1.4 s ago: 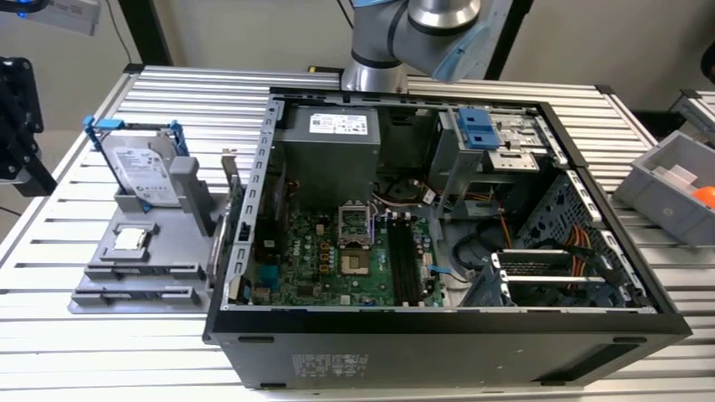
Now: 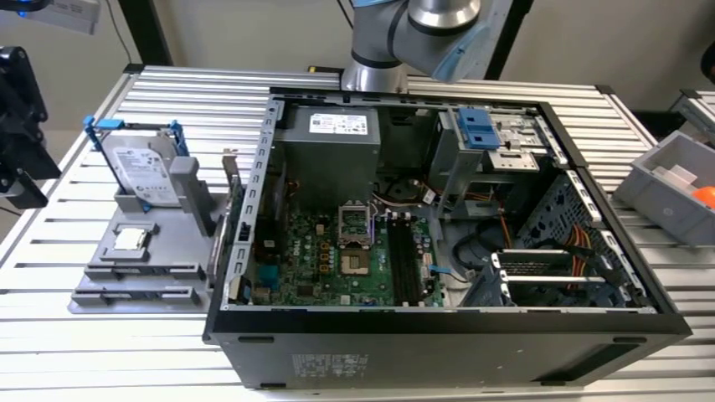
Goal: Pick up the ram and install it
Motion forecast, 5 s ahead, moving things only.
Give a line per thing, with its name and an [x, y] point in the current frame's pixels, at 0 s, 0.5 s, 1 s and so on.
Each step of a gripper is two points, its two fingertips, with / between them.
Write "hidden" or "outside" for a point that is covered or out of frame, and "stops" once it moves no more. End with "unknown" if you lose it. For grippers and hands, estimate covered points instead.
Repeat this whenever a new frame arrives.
gripper: [47, 147]/[11, 222] [47, 147]/[11, 222] [47, 147]/[12, 222] [47, 147]/[12, 222] [48, 147]/[11, 222] [51, 148]/[10, 223] [54, 150]/[10, 224] [56, 151]/[11, 226] [57, 153]/[12, 228] [59, 155]/[14, 230] [63, 157]/[19, 231]

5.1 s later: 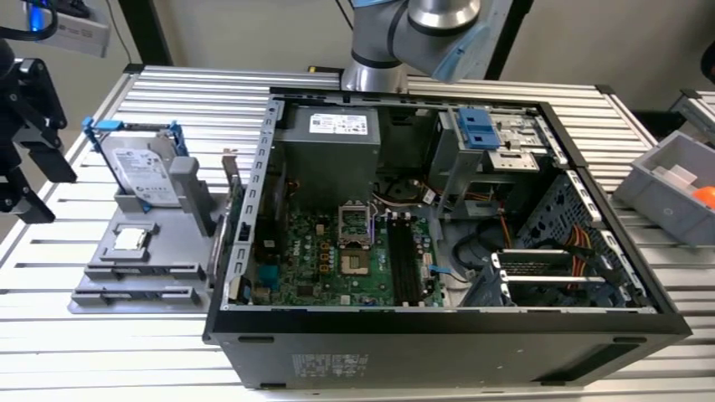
gripper: [64, 158]/[20, 232] [66, 160]/[22, 234] [68, 161]/[24, 235] [69, 163]/[25, 237] [70, 165]/[27, 239] [72, 166]/[29, 240] [73, 168]/[30, 242] [74, 169]/[32, 243] stops

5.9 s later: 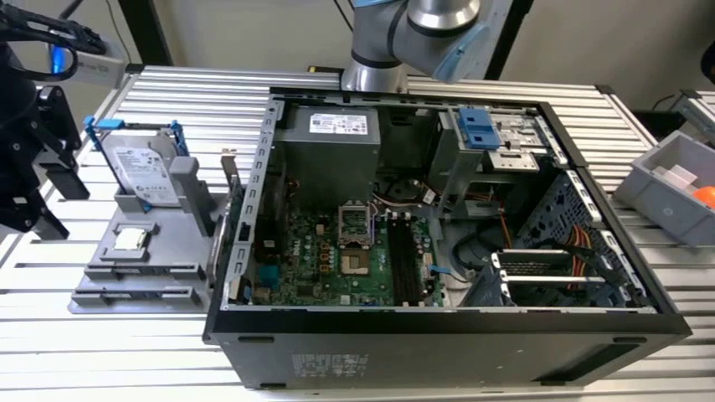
gripper: [79, 176]/[39, 249] [80, 178]/[40, 251] [81, 180]/[42, 252] [82, 181]/[43, 254] [83, 183]/[45, 255] [85, 185]/[47, 257] [86, 187]/[49, 259] [88, 189]/[51, 261] [89, 191]/[53, 263] stops

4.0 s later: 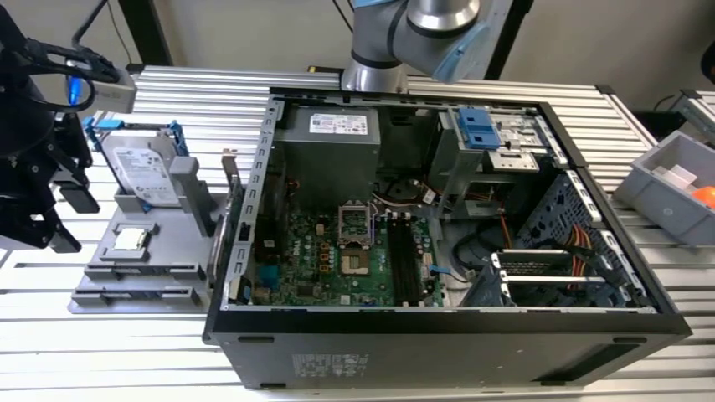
gripper: [89, 191]/[53, 263] [91, 193]/[55, 264] [93, 194]/[58, 265] [96, 193]/[61, 263] [97, 194]/[64, 264] [99, 195]/[66, 265] [102, 197]/[69, 266] [105, 198]/[73, 267] [106, 200]/[75, 269] stops

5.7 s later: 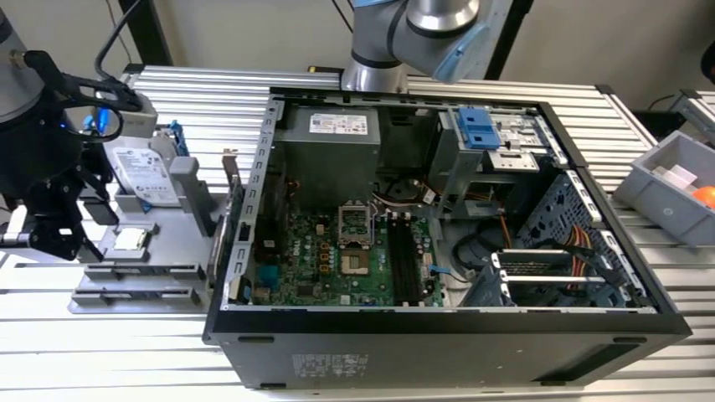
gripper: [109, 204]/[79, 273] [110, 205]/[80, 274] [113, 207]/[83, 275] [114, 208]/[84, 276] [115, 209]/[85, 277] [116, 211]/[87, 279] [118, 214]/[89, 281] [119, 216]/[91, 283] [120, 218]/[93, 285] stops

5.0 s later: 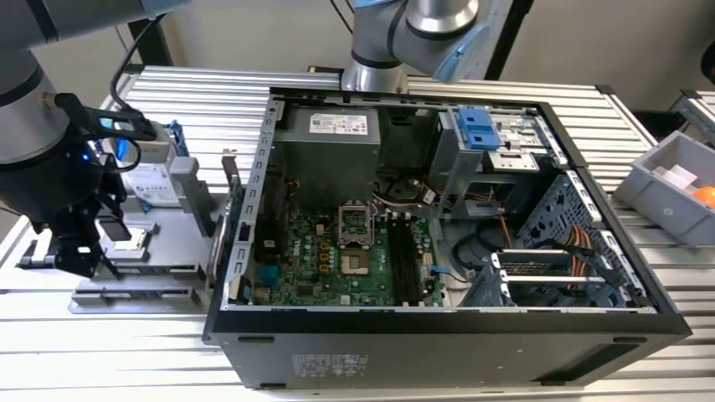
gripper: [122, 221]/[96, 287] [124, 223]/[97, 289] [125, 225]/[99, 291] [127, 227]/[101, 293] [128, 229]/[103, 294] [130, 230]/[105, 296] [134, 235]/[111, 301] [134, 239]/[110, 305] [135, 242]/[111, 309] stops

